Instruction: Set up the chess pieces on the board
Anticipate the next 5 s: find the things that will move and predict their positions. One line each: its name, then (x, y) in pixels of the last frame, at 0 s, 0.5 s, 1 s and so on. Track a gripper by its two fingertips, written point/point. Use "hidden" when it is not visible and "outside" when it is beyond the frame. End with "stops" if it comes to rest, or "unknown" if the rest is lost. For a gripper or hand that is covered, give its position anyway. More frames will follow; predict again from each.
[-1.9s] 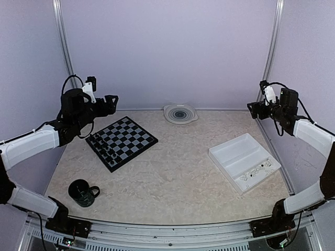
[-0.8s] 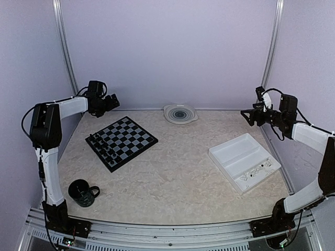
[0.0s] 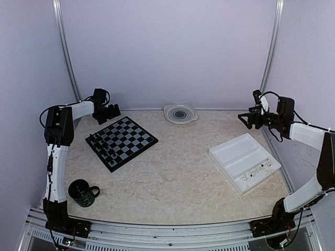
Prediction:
black and grey chessboard: (121, 142) (121, 142) (127, 149) (138, 163) (147, 175) stops
white plastic tray: (244, 162) (244, 162) (244, 162) (244, 162) (244, 162) (244, 162) (244, 162) (244, 162) (242, 163) (238, 162) (236, 161)
tall white chess piece: (258, 169) (258, 169) (258, 169) (258, 169) (258, 169) (258, 169) (258, 169) (258, 169) (253, 171) (246, 171) (242, 171)
white chess piece: (254, 172) (254, 172) (254, 172) (254, 172) (254, 172) (254, 172) (254, 172) hidden (246, 173) (240, 172) (237, 172)
white pawn: (250, 173) (250, 173) (250, 173) (250, 173) (250, 173) (250, 173) (250, 173) hidden (242, 173) (236, 172) (233, 172)
white pawn: (267, 165) (267, 165) (267, 165) (267, 165) (267, 165) (267, 165) hidden (267, 165) (264, 169) (258, 172) (255, 173)
robot's left gripper: (106, 120)/(120, 114) (110, 123)/(124, 118) (116, 125)/(128, 121) (143, 139)/(156, 139) (152, 145)/(165, 146) (154, 113)/(171, 124) (152, 106)/(171, 115) (152, 110)/(171, 119) (152, 110)/(171, 119) (154, 112)/(172, 121) (156, 114)/(174, 123)
robot's right gripper: (239, 116)/(250, 110) (238, 117)/(249, 111) (238, 117)/(248, 111) (238, 117)/(247, 111) (238, 118)/(248, 111) (244, 134)/(250, 124) (250, 166)/(250, 157) (240, 178)/(238, 167) (226, 178)/(224, 168) (212, 168)/(211, 159) (223, 159)/(223, 149)

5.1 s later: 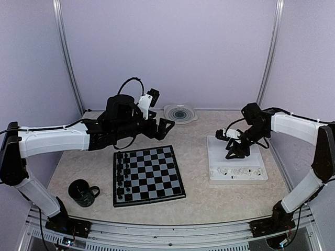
tall white chess piece: (242, 171) (242, 171) (242, 171) (242, 171) (241, 165) (228, 146) (195, 148) (176, 158) (172, 165) (172, 168) (172, 168)
robot's left gripper: (156, 115)/(174, 123) (158, 115)/(176, 123) (159, 116)/(176, 125) (159, 118)/(177, 127) (160, 119)/(177, 128) (152, 114)/(169, 122) (144, 107)/(163, 114) (131, 92)/(151, 96) (130, 92)/(150, 96) stops
robot's right gripper: (227, 158)/(227, 149) (240, 166)/(241, 162) (241, 169)/(243, 164) (242, 171)/(243, 168) (242, 166)/(242, 165) (231, 141)/(231, 140) (196, 146)/(196, 144) (175, 156)/(175, 154) (172, 165)/(172, 163) (172, 168)/(172, 166) (172, 169)/(172, 166)

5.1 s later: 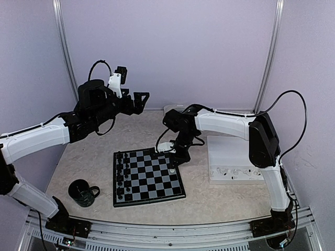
white chess piece: (237, 172) (237, 172) (237, 172) (237, 172) (237, 172) (227, 171) (211, 168) (195, 165) (176, 177) stops
robot's left gripper: (128, 91)/(148, 94) (129, 91)/(149, 95) (135, 98)/(154, 102) (146, 106)/(165, 114) (149, 109)/(168, 118) (150, 110)/(169, 120) (150, 110)/(169, 120) (139, 106)/(160, 113) (118, 93)/(141, 95) stops
robot's right gripper: (172, 169)/(172, 166) (174, 170)/(172, 162) (224, 150)/(225, 146) (237, 165)/(238, 162) (238, 170)/(239, 166) (237, 172)/(238, 169) (235, 158)/(236, 157) (197, 163)/(197, 162) (176, 176)/(176, 175) (173, 176)/(173, 174) (174, 177)/(173, 174)

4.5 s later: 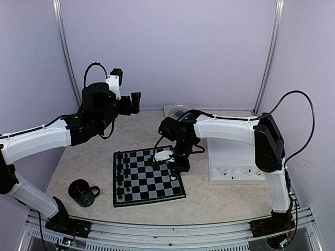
white pawn: (233, 172) (233, 172) (233, 172) (233, 172) (233, 172) (233, 172) (233, 172) (233, 172) (232, 171) (229, 168) (217, 168)
robot's left gripper: (117, 93)/(140, 94) (117, 92)/(140, 94) (117, 92)/(140, 94) (118, 92)/(141, 94) (119, 93)/(142, 95) (120, 94)/(143, 96) (123, 96)/(145, 99) (125, 99)/(147, 103) (127, 101)/(149, 105) (128, 102)/(150, 106) (130, 103)/(151, 107)
robot's right gripper: (173, 176)/(173, 175) (173, 177)/(173, 174) (173, 178)/(173, 173) (174, 179)/(173, 175) (173, 182)/(172, 174) (169, 177)/(168, 169) (223, 156)/(224, 151) (236, 173)/(238, 169) (233, 173)/(235, 168) (229, 168)/(230, 166) (228, 164)/(228, 164)

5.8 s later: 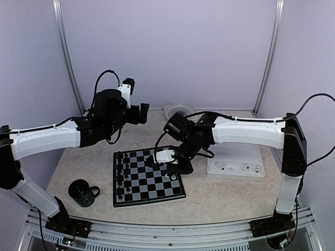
white pawn: (167, 175) (167, 185) (168, 191) stops
robot's left gripper: (126, 102)/(148, 105) (115, 95)/(138, 95) (116, 95)/(139, 95) (117, 95)/(139, 96) (118, 95)/(140, 96) (125, 101)/(146, 103) (137, 105)/(156, 109) (143, 110)/(162, 116) (144, 111)/(164, 118) stops
robot's right gripper: (169, 174)/(169, 173) (165, 191)/(164, 190) (169, 193)/(168, 191) (169, 194)/(168, 190) (171, 194)/(168, 184) (213, 158)/(214, 152) (229, 166)/(231, 162) (232, 166)/(233, 162) (253, 168)/(255, 164) (254, 170)/(256, 166) (254, 170)/(256, 167)

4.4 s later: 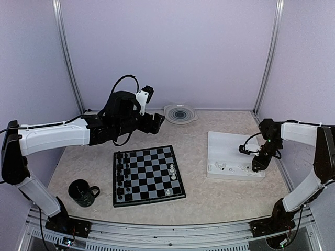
white pawn: (253, 170) (253, 170) (251, 168) (235, 147) (188, 148) (165, 175) (166, 183) stops
robot's left gripper: (144, 111)/(164, 118) (145, 111)/(164, 118) (145, 111)/(164, 119) (145, 111)/(164, 119) (132, 108)/(151, 109) (116, 99)/(137, 97) (115, 98)/(136, 95) (115, 98)/(136, 95) (116, 98)/(137, 96) (134, 101)/(151, 103) (175, 120)/(190, 126)
robot's right gripper: (254, 170)/(256, 167) (254, 170)/(256, 167) (254, 169)/(254, 168) (245, 147)/(245, 146) (186, 150)/(186, 149) (166, 176)/(165, 175) (167, 183)/(166, 182) (168, 186)/(167, 183) (168, 187)/(167, 181) (186, 151)/(186, 143) (232, 158)/(234, 154)

